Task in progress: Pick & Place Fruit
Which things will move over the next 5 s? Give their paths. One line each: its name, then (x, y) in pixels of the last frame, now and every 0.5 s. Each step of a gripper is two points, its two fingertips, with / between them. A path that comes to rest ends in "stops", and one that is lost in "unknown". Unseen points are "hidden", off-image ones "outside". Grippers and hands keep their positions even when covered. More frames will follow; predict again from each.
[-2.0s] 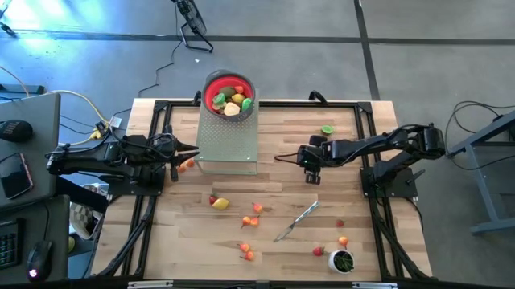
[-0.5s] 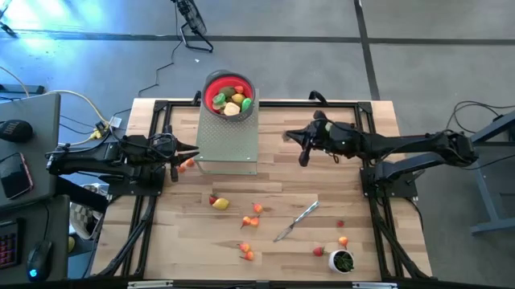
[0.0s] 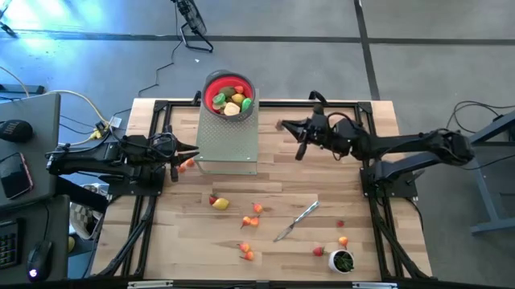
dark red strawberry: (280, 125) (270, 117) (253, 106) (243, 98) (240, 91) (243, 89) stops
robot's right gripper: (282, 122)/(282, 122) (272, 114)/(272, 114) (252, 105)/(253, 105) (233, 99)/(233, 99) (243, 84)/(243, 83) (246, 83)/(248, 81) (250, 95)/(253, 89) (282, 110)/(282, 110) (295, 124)/(295, 124) (308, 140)/(308, 140) (315, 140)/(315, 140)

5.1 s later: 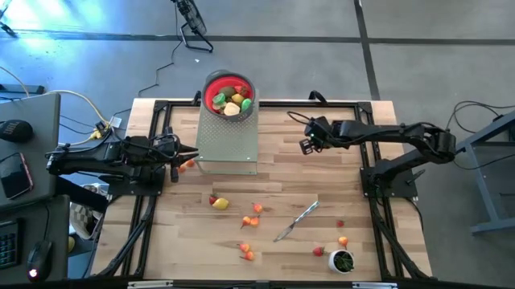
robot's right gripper: (315, 140)/(315, 140) (320, 139)/(325, 137) (313, 142)/(327, 139) (313, 138)/(326, 138) (314, 141)/(327, 141) (312, 138)/(324, 138) (313, 139)/(321, 139) (313, 139)/(320, 140) (311, 139)/(317, 140) stops

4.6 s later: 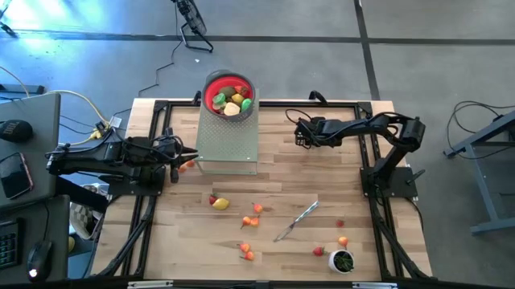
orange-yellow cherry: hidden hidden hidden hidden hidden (262, 101) (245, 101) (239, 101) (238, 99) (233, 99) (229, 100)
robot's right gripper: (310, 140)/(317, 140) (305, 138)/(311, 137) (301, 139)/(307, 139) (291, 143)/(297, 141) (271, 116)/(276, 114) (257, 100)/(262, 96) (238, 103)/(242, 98) (236, 102)/(240, 96) (236, 104)/(243, 94) (244, 115)/(251, 104) (263, 133)/(268, 122)

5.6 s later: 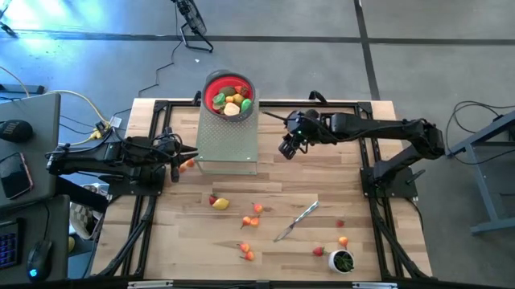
robot's right gripper: (284, 137)/(289, 132) (290, 139)/(293, 137) (301, 133)/(303, 132) (318, 131)/(320, 131) (326, 125)/(326, 125) (334, 126)/(340, 125) (326, 125)/(342, 122) (322, 126)/(337, 124) (320, 134)/(334, 131) stops

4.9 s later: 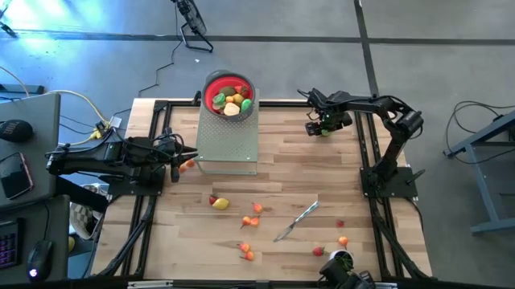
green lime half: (326, 130) (324, 125) hidden (295, 84) (286, 88) (265, 95) (249, 96) (238, 98) (236, 100) stops
robot's right gripper: (320, 135)/(330, 132) (318, 128)/(328, 126) (304, 96)/(312, 95) (288, 87)/(295, 84) (277, 91)/(285, 86) (255, 94)/(262, 89) (232, 97)/(239, 90) (234, 103)/(241, 94) (232, 106)/(240, 93) (235, 108)/(240, 100) (238, 113)/(238, 112)

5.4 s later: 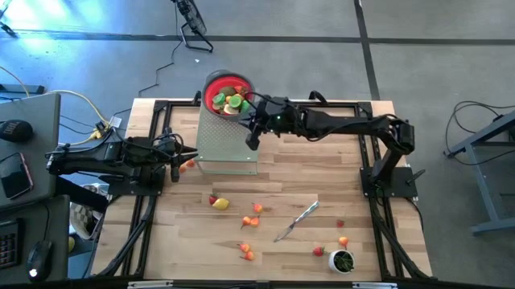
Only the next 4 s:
robot's right gripper: (239, 121)/(239, 120) (242, 130)/(242, 129) (275, 122)/(275, 121) (282, 146)/(282, 146) (281, 151)/(281, 150) (286, 167)/(286, 167) (312, 191)/(312, 191) (320, 209)/(320, 209) (314, 218)/(314, 217)

